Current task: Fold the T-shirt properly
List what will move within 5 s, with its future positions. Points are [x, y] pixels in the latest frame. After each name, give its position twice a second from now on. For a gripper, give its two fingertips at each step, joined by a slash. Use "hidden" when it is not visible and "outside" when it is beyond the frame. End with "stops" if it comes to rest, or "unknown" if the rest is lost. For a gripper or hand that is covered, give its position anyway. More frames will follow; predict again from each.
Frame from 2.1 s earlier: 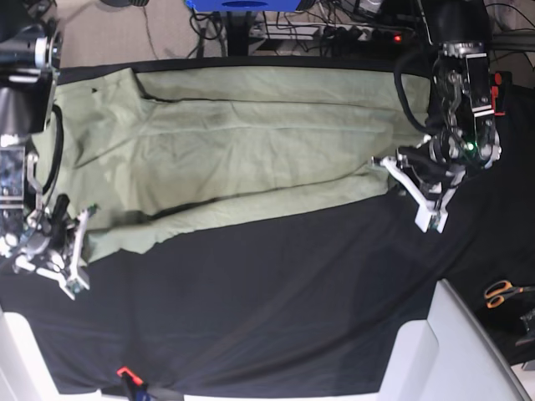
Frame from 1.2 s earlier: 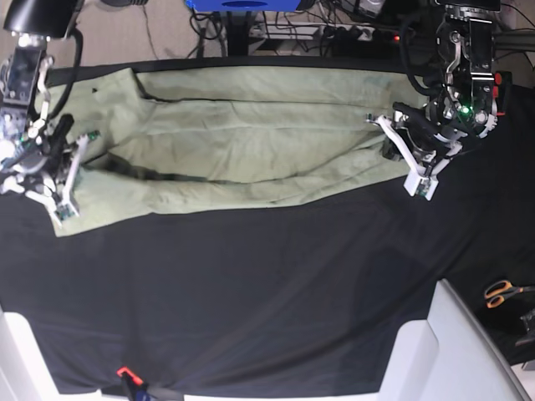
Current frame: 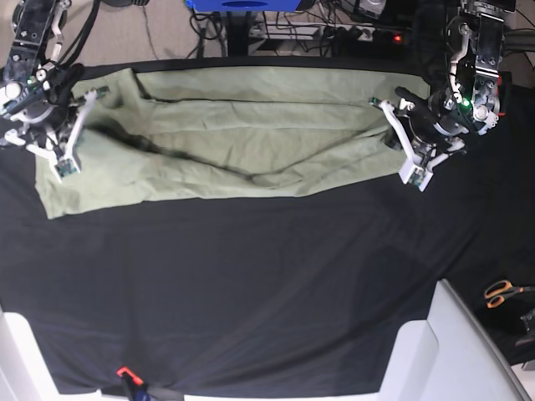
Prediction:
robot's right gripper: [75, 141]/[74, 142] [89, 124]/[88, 125] [88, 117]/[87, 118] [92, 115]/[91, 115] [92, 129]/[91, 130] [95, 145]/[52, 155] [52, 208]/[30, 207] [65, 204]/[51, 203] [33, 199]/[32, 199] [60, 202]/[59, 202] [44, 199]/[44, 199]

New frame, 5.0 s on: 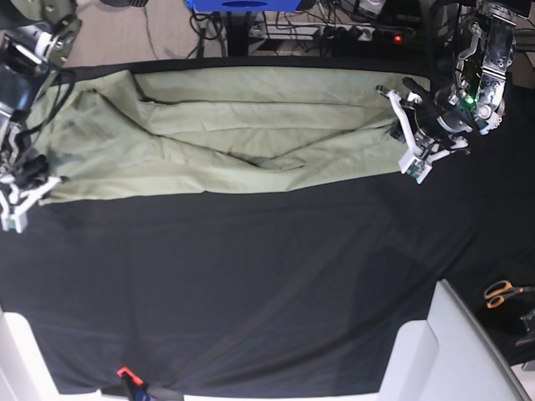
light green T-shirt: [221, 132] [219, 132] [217, 132] [217, 132] [217, 132] [217, 132] [217, 132] [217, 132] [229, 135] [245, 135] [236, 135]
robot's left gripper: [394, 136]/[393, 135] [395, 138]/[394, 137] [396, 151]/[395, 150] [398, 174]/[374, 147] [426, 149]/[387, 131] [428, 121]/[394, 117] [437, 126]/[408, 130] [407, 136]/[388, 138] [412, 153]/[409, 153] [454, 164]/[451, 163] [344, 164]/[339, 163]
robot's right gripper: [44, 199]/[44, 199] [39, 212]/[39, 211] [37, 211]/[36, 210] [32, 212]/[31, 212] [33, 201]/[32, 201] [32, 202]/[32, 202] [33, 198]/[32, 198] stops

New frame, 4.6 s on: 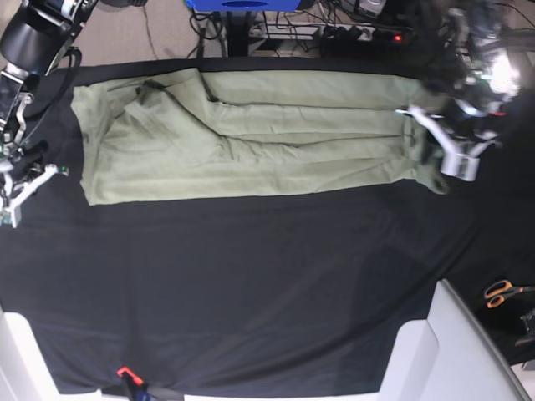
light green T-shirt: [248, 134] [233, 135] [223, 135] [220, 135] stops
robot's left gripper: [432, 165]/[428, 164] [333, 166]/[329, 165] [282, 158]/[278, 157] [263, 162]/[259, 160] [263, 166]/[259, 164] [224, 160]/[183, 133] [336, 160]/[336, 160] [443, 127]/[443, 127] [441, 116]/[441, 116] stops
robot's right gripper: [34, 196]/[33, 196] [36, 197]/[35, 196] [39, 196]/[38, 196] [39, 195]/[38, 195] [38, 196]/[37, 196] [37, 196]/[36, 196] [75, 211]/[74, 212] [223, 176]/[200, 194] [250, 171]/[218, 193] [252, 172]/[229, 188] [241, 189]/[239, 191]

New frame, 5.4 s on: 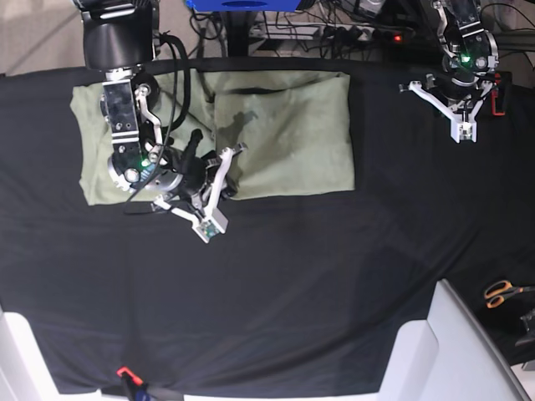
light green T-shirt: [216, 135] [216, 135] [216, 135] [216, 135] [216, 135] [216, 135] [216, 135] [216, 135] [216, 135] [177, 141] [194, 142]
robot's left gripper: [438, 114]/[438, 114] [423, 153]/[423, 153] [345, 157]/[345, 157] [345, 134]/[345, 134] [440, 161]/[440, 161] [493, 121]/[493, 121] [491, 115]/[491, 115] [486, 107]/[486, 107] [483, 106]/[483, 106] [483, 107]/[483, 107] [482, 111]/[482, 112]
robot's right gripper: [233, 197]/[231, 198] [221, 198]/[180, 217] [147, 207]/[103, 213] [143, 196]/[100, 203] [108, 208]/[66, 204] [64, 159]/[35, 149] [113, 160]/[85, 151] [139, 144]/[111, 141] [132, 150]/[130, 149] [63, 168]/[61, 167] [124, 185]/[122, 184]

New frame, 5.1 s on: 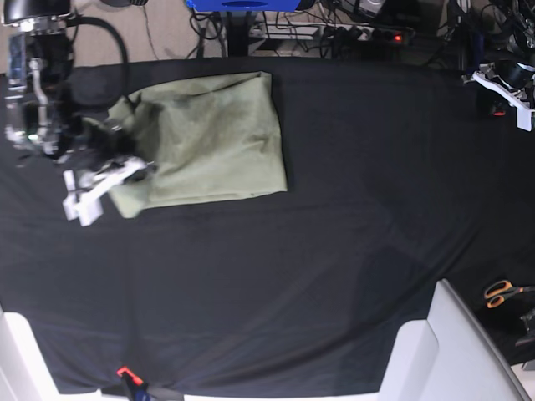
light green T-shirt: [201, 142] [210, 140] [212, 140] [213, 140] [215, 140] stops
robot's left gripper: [482, 112]/[482, 112] [482, 112]/[482, 112] [482, 112]/[482, 112] [482, 112]/[482, 112] [478, 103]/[478, 103] [478, 104]/[478, 104] [479, 104]/[479, 104] [480, 104]/[480, 104] [479, 104]/[479, 104] [479, 105]/[479, 105] [465, 108]/[465, 108]
robot's right gripper: [139, 181]/[136, 180] [198, 163]/[194, 163] [206, 156]/[203, 155] [260, 152]/[230, 150] [303, 141]/[271, 148] [321, 136]/[292, 155] [212, 170]/[212, 170] [194, 168]/[193, 168] [228, 169]/[228, 169] [243, 183]/[242, 183] [247, 117]/[247, 117]

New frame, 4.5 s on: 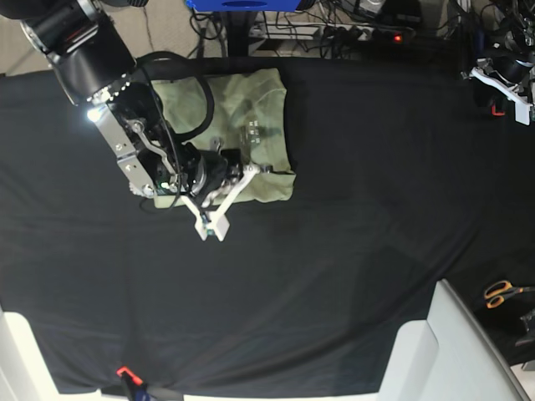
light green T-shirt: [218, 139] [218, 139] [218, 139] [218, 139] [218, 139] [218, 139] [218, 140] [222, 140] [226, 139] [245, 145] [261, 155]
robot's left gripper: [479, 105]/[479, 105] [465, 107]/[465, 107] [441, 117]/[441, 117] [406, 135]/[384, 134] [361, 142]/[341, 142] [304, 146]/[272, 140] [271, 158]/[242, 156] [261, 161]/[258, 161] [266, 160]/[263, 159] [282, 163]/[279, 161] [295, 192]/[292, 189]
robot's right gripper: [243, 180]/[243, 180] [245, 122]/[245, 122] [256, 110]/[256, 110] [193, 148]/[192, 148] [182, 143]/[182, 143] [186, 137]/[186, 137] [168, 152]/[168, 152] [132, 174]/[132, 174] [132, 175]/[131, 175] [133, 175]/[133, 175] [134, 171]/[133, 170]

